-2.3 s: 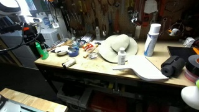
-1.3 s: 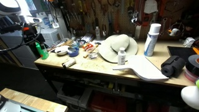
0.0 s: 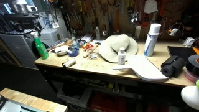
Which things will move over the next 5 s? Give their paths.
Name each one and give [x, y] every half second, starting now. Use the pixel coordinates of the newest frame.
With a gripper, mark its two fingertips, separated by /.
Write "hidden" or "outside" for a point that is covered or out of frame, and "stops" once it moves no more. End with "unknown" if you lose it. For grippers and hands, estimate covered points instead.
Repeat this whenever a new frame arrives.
gripper: [41, 36]/[27, 38] [34, 31]/[22, 35] [35, 33]/[23, 36] [35, 33]/[23, 36] [38, 31]/[27, 35] [41, 32]/[31, 35] [42, 33]/[32, 36] [39, 34]/[29, 38] [40, 36]/[30, 40] [40, 37]/[34, 39] [39, 37]/[35, 39]

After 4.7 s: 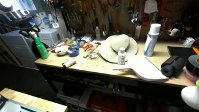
green spray bottle: [41, 47] [43, 46] [43, 46] [39, 43] [41, 42] [51, 35] [63, 32] [69, 32] [76, 33] [85, 31] [92, 32]
gripper: [39, 37]/[35, 39] [39, 35]/[35, 37] [39, 35]/[35, 37] [36, 31]/[31, 32] [38, 31]/[33, 32] [48, 23]/[44, 24] [61, 20]/[57, 21] [65, 20]/[62, 21] [71, 22]/[68, 23] [83, 19]/[80, 20] [89, 22]/[86, 23]

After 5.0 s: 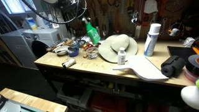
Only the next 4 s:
green spray bottle: [92, 32] [94, 37] [96, 38] [98, 38] [102, 37] [101, 38] [98, 39] stops
beige sun hat: [118, 48] [118, 48] [118, 48] [119, 49] [123, 49] stops
gripper: [89, 22]/[86, 23] [91, 26]/[89, 27] [93, 28]/[91, 29] [96, 27]/[93, 28] [100, 27]/[98, 28] [100, 27]/[97, 28] [97, 29]/[94, 30] [97, 30]/[93, 30] [98, 23]/[90, 24]

